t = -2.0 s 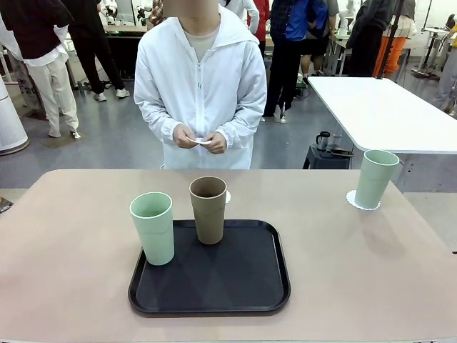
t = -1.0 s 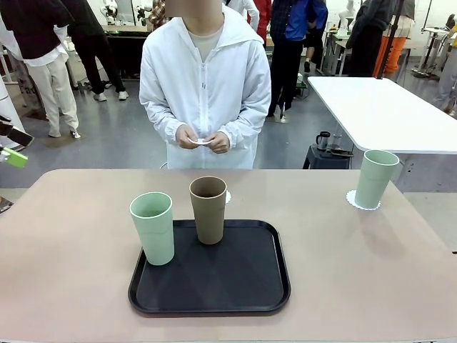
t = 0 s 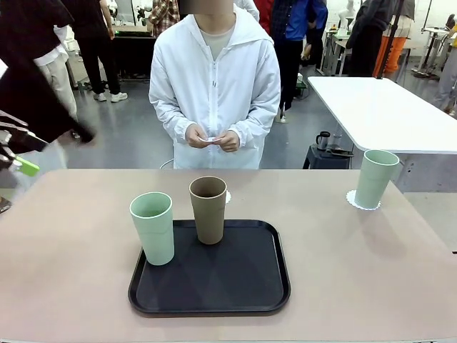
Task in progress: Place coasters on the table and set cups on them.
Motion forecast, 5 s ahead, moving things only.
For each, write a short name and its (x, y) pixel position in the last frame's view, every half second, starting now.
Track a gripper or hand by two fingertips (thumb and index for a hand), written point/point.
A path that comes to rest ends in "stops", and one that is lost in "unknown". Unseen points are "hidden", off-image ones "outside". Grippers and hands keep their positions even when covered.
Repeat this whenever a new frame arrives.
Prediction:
robot's left gripper: (38, 174)/(48, 150) (71, 208)/(90, 178) (92, 225)/(108, 201) (96, 229)/(111, 206) (95, 229)/(110, 206) (104, 231)/(119, 207) (115, 242)/(129, 217) (128, 236)/(141, 213) (137, 241)/(151, 218) (143, 245)/(158, 222) (147, 249)/(164, 224)

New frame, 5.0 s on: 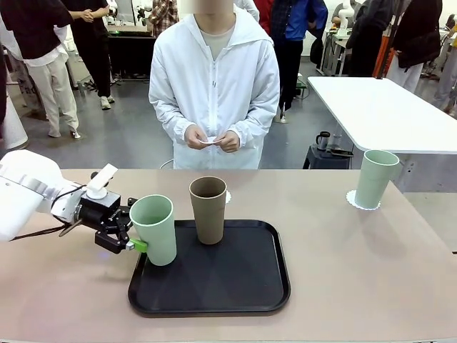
light green plastic cup: (155, 229) (156, 229) (157, 230) (159, 230) (149, 204) (142, 183) (136, 165) (137, 147) (171, 126) (193, 124) (203, 131)
robot's left gripper: (147, 249)/(164, 224) (149, 251)/(166, 225) (152, 253)/(169, 228) (169, 244)/(172, 240) (155, 239)/(168, 218) (138, 175)/(148, 159) (136, 174)/(145, 159) (141, 160)/(150, 146) (173, 129)/(178, 117) (201, 141)/(203, 130) (209, 145)/(212, 135)

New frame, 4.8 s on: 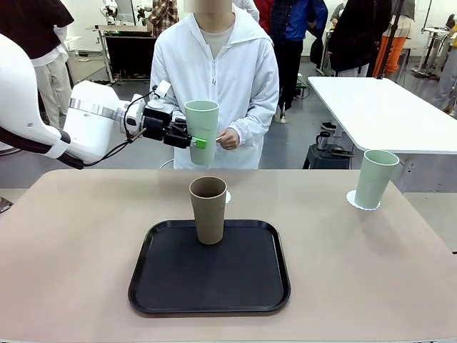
light green plastic cup: (202, 131) (204, 131) (204, 131) (204, 133) (211, 149) (212, 154) (213, 159) (214, 163) (215, 168) (215, 172) (216, 172)
robot's left gripper: (207, 145)/(210, 135) (209, 145)/(212, 135) (209, 146)/(212, 135) (209, 146)/(212, 136) (214, 163)/(218, 151) (219, 169)/(223, 157) (219, 173)/(223, 161) (216, 178)/(221, 166) (215, 186)/(221, 174) stops

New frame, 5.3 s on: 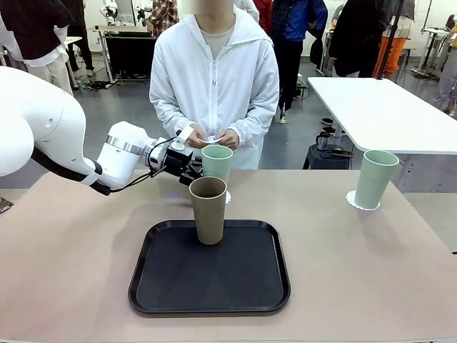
robot's left gripper: (217, 187)/(224, 175) (217, 187)/(224, 175) (217, 187)/(224, 175) (217, 188)/(223, 176) (214, 191)/(222, 178) (211, 197)/(221, 183) (210, 198)/(220, 184) (207, 199)/(217, 185) stops

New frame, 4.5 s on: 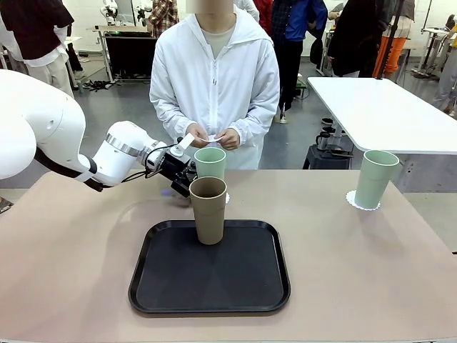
robot's left gripper: (206, 198)/(216, 185) (205, 199)/(215, 185) (202, 198)/(211, 185) (191, 197)/(199, 184) (180, 172)/(177, 161) (179, 166)/(164, 162) (177, 164)/(156, 158) (179, 163)/(158, 158) (179, 163)/(159, 158) (158, 155)/(132, 161) (102, 150)/(93, 170)

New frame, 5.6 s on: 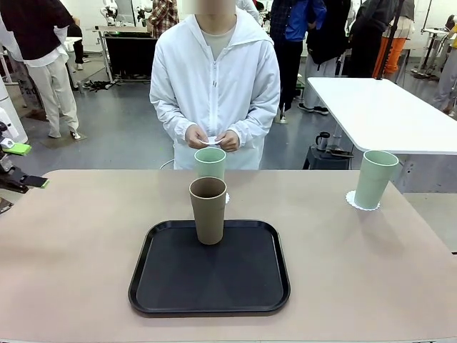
white scalloped coaster: (211, 141) (210, 141) (190, 144) (158, 149) (82, 200) (82, 204) stops
hand on the left: (207, 140)/(208, 145) (205, 140)/(205, 145) (184, 143)/(184, 148) (150, 148)/(152, 153) (76, 192)/(69, 191) (81, 191)/(67, 180) (204, 144)/(199, 156) (200, 144)/(196, 156) (202, 149)/(199, 161) (206, 161)/(203, 171) outside
hand on the right: (216, 139)/(216, 144) (215, 139)/(215, 144) (211, 136)/(209, 142) (204, 131)/(200, 140) (206, 133)/(202, 145) (204, 134)/(201, 145) (197, 137)/(195, 146) (193, 138)/(192, 146) (196, 141)/(195, 152) (213, 160)/(212, 171) outside
robot's left gripper: (28, 153)/(46, 183) (19, 149)/(35, 180) (20, 149)/(35, 181) (21, 149)/(35, 181) (20, 149)/(35, 181) (20, 149)/(35, 181) (20, 149)/(35, 181) (20, 149)/(35, 181) (20, 149)/(35, 181) (20, 149)/(35, 181) (47, 134)/(60, 149)

